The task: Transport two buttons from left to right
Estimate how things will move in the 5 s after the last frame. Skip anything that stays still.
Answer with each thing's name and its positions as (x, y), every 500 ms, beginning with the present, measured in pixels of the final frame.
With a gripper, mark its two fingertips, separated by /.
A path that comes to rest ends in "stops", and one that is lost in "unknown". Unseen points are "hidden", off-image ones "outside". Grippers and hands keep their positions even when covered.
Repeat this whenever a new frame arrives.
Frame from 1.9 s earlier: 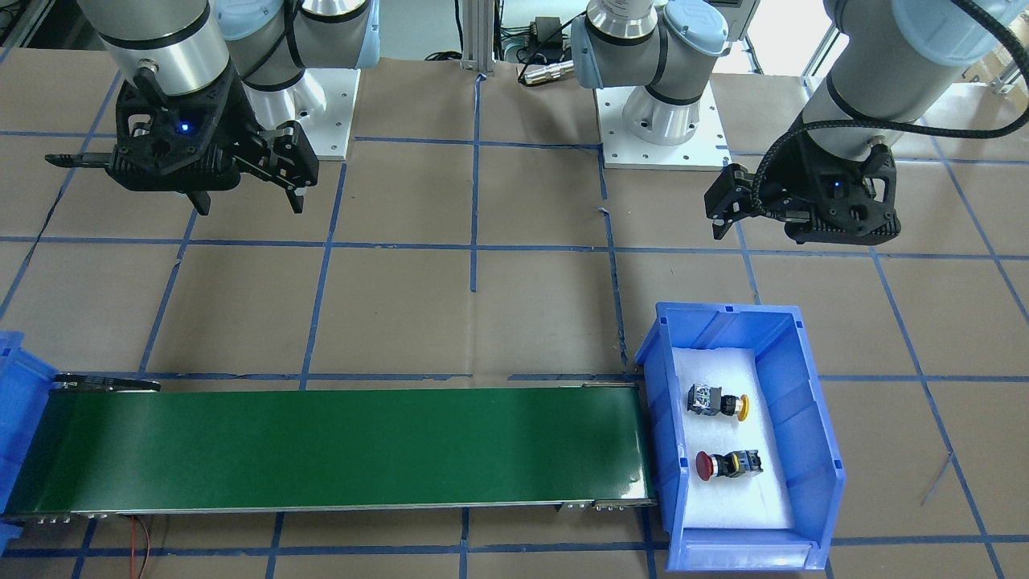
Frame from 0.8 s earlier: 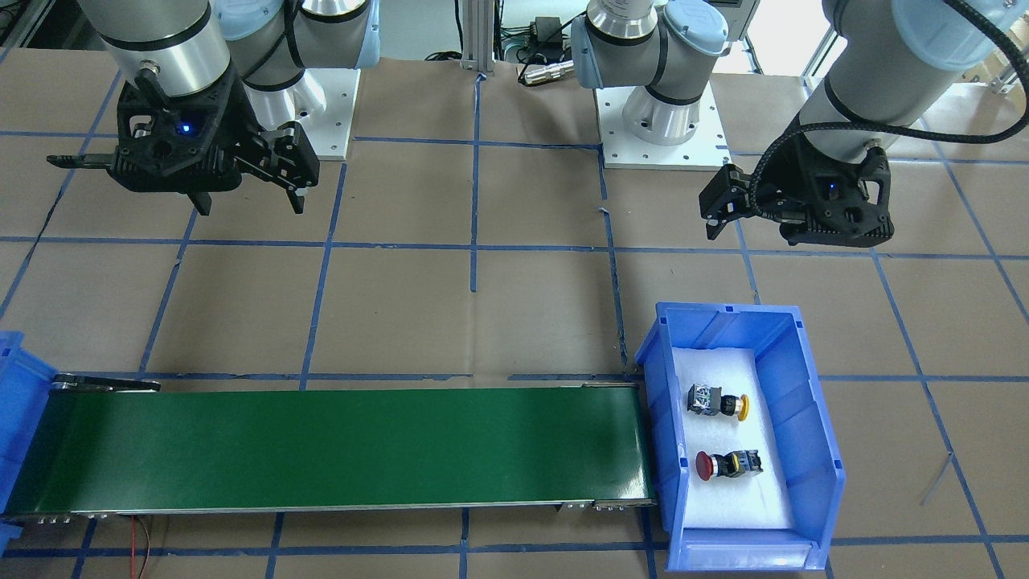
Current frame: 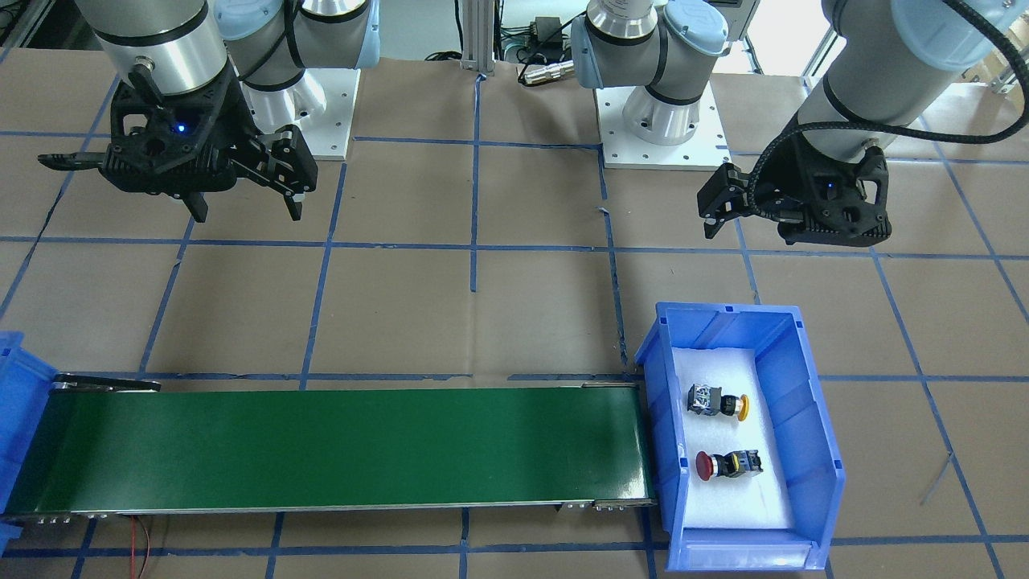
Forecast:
robot's left gripper: (781, 239)/(709, 233) (782, 240)/(709, 235) (781, 241)/(709, 235) (787, 258)/(713, 251) (789, 310)/(715, 294) (791, 327)/(718, 299) (809, 368)/(744, 322) (804, 416)/(752, 358) (794, 479)/(750, 417) (762, 499)/(723, 437) (753, 498)/(716, 437)

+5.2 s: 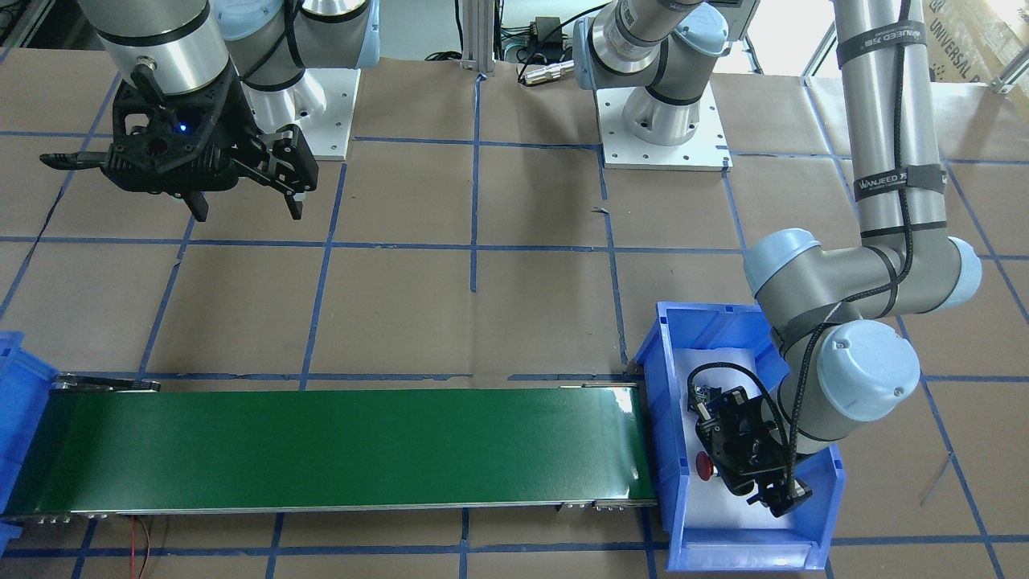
red push button: (728, 465) (728, 465) (728, 465) (742, 447) (744, 429) (683, 425) (623, 422) (602, 435) (583, 447) (573, 446) (564, 445)
robot's left gripper: (750, 497)/(713, 436) (743, 494)/(708, 435) (738, 488)/(711, 444) (741, 477)/(728, 456) (764, 428)/(747, 407) (728, 404)/(709, 385) (636, 427)/(618, 408) (604, 445)/(588, 426) (615, 456)/(579, 415) (705, 452)/(648, 400) (788, 441)/(737, 386)

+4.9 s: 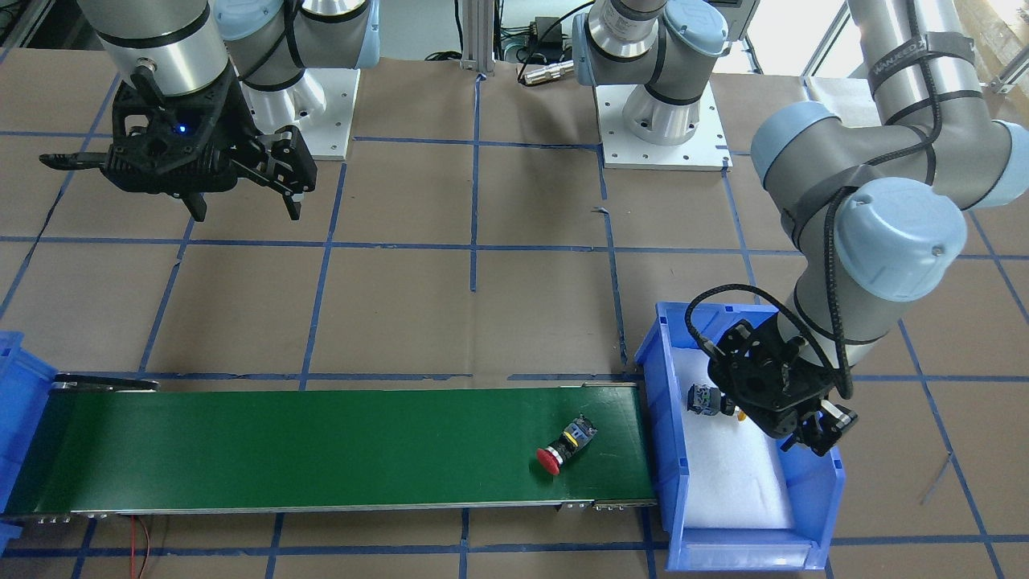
red push button: (566, 445) (555, 445) (544, 445) (534, 445) (523, 445) (512, 446) (501, 446) (491, 447) (480, 447) (469, 447) (458, 449)
robot's left gripper: (780, 444)/(725, 389) (784, 430)/(749, 372) (756, 419)/(734, 359) (737, 431)/(718, 374) (723, 439)/(706, 385) (717, 435)/(705, 396) (718, 423)/(716, 416) (731, 413)/(731, 413) (733, 413)/(724, 392) (736, 433)/(714, 378) (728, 442)/(706, 386)
robot's right gripper: (294, 215)/(208, 217) (295, 215)/(209, 217) (294, 215)/(208, 217) (295, 215)/(209, 217) (295, 215)/(209, 217) (295, 215)/(209, 217) (292, 220)/(205, 220) (280, 245)/(200, 228) (283, 300)/(222, 263) (337, 333)/(289, 287) (399, 367)/(351, 323)

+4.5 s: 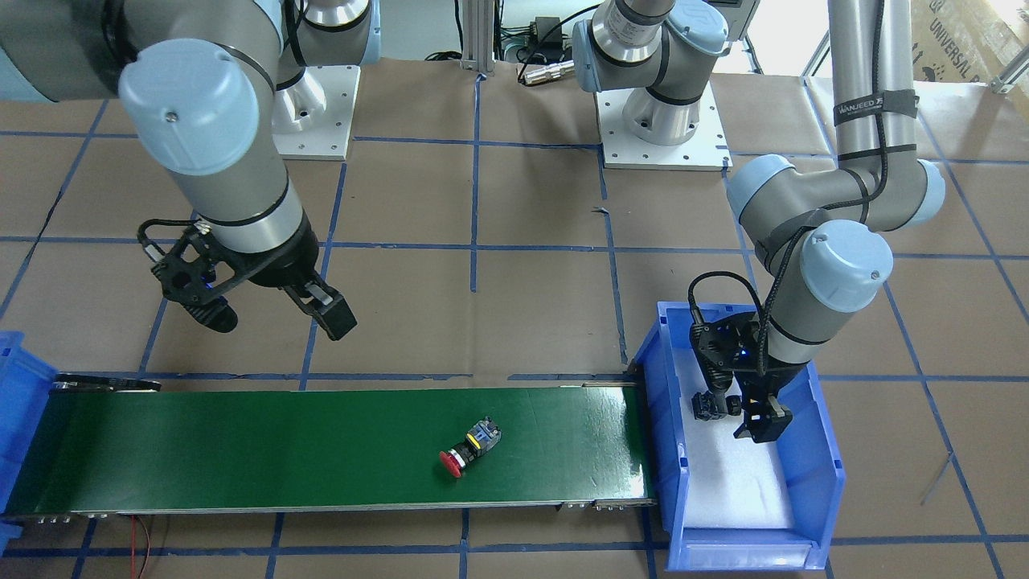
red push button: (469, 447) (459, 449) (448, 451) (437, 452) (425, 452) (418, 452) (410, 452) (330, 437) (224, 417) (122, 397) hidden
yellow push button: (722, 405) (724, 409) (726, 414) (731, 411) (745, 389) (721, 385) (695, 382) (665, 390) (634, 402) (604, 413) (590, 418)
robot's left gripper: (736, 432)/(714, 378) (728, 442)/(706, 386) (722, 438)/(705, 395) (720, 431)/(710, 406) (738, 407)/(726, 382) (750, 383)/(735, 358) (702, 397)/(685, 371) (649, 414)/(633, 388) (614, 425)/(601, 399) (601, 431)/(586, 401) (620, 443)/(589, 384)
robot's right gripper: (335, 332)/(286, 286) (398, 366)/(350, 323) (429, 401)/(381, 360) (441, 436)/(392, 394) (454, 447)/(404, 405) (451, 448)/(403, 409) (432, 442)/(410, 425) (419, 443)/(399, 430) (318, 431)/(293, 423) (147, 370)/(115, 369) outside

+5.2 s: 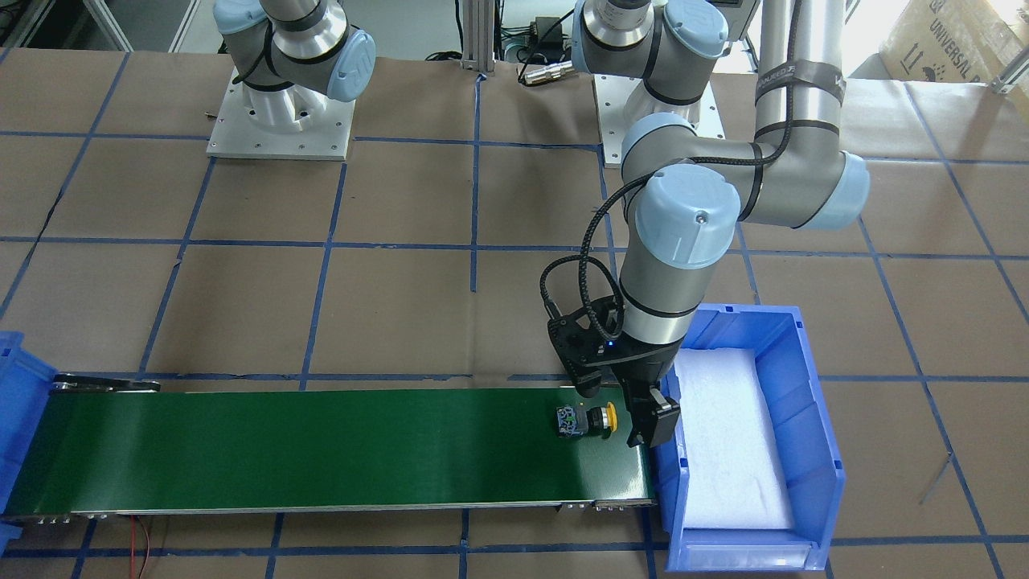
yellow push button: (585, 420) (576, 419) (567, 418) (558, 418) (548, 419) (539, 420) (529, 420) (520, 420) (510, 420) (499, 420) (490, 421)
robot's left gripper: (632, 440)/(599, 381) (726, 425)/(673, 371) (768, 380)/(691, 347) (785, 282)/(707, 272) (786, 236)/(709, 228) (788, 207)/(711, 199) (784, 199)/(708, 196) (783, 188)/(706, 183) (781, 195)/(704, 189) (776, 211)/(701, 204) (772, 213)/(697, 206)

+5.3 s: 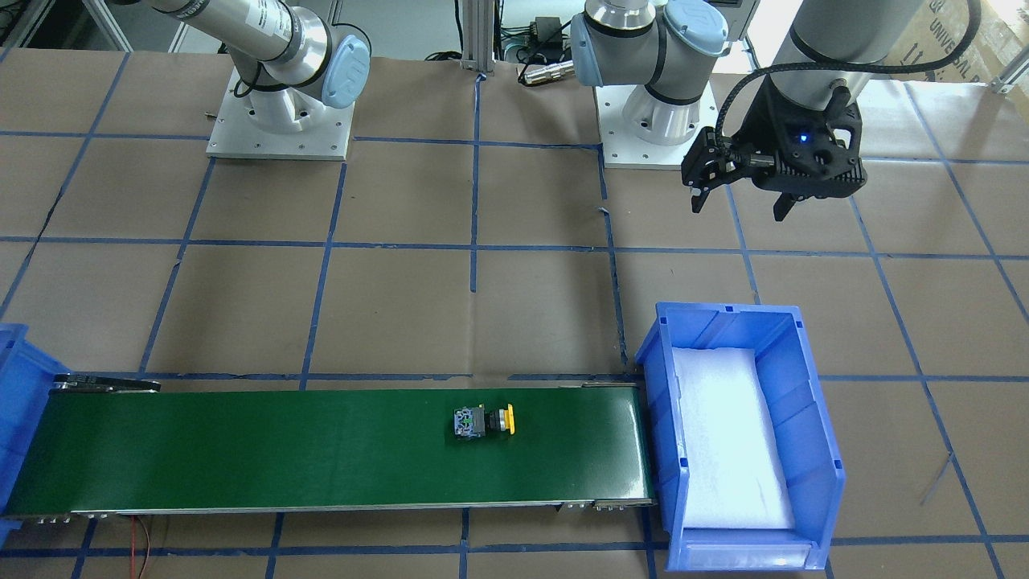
yellow push button: (484, 421) (474, 421) (464, 421) (454, 422) (444, 422) (434, 423) (423, 423) (412, 423) (402, 423) (393, 423) (383, 423)
robot's left gripper: (771, 217)/(696, 209) (771, 220)/(697, 213) (771, 222)/(697, 215) (774, 209)/(698, 202) (771, 205)/(695, 197) (763, 199)/(690, 191) (760, 197)/(687, 189) (757, 197)/(685, 189) stops
robot's right gripper: outside outside outside outside (7, 416)/outside (161, 430)/(72, 425) (259, 394)/(171, 406) (300, 328)/(243, 382) (319, 359)/(289, 419) (337, 387)/(314, 450) (354, 386)/(334, 449)

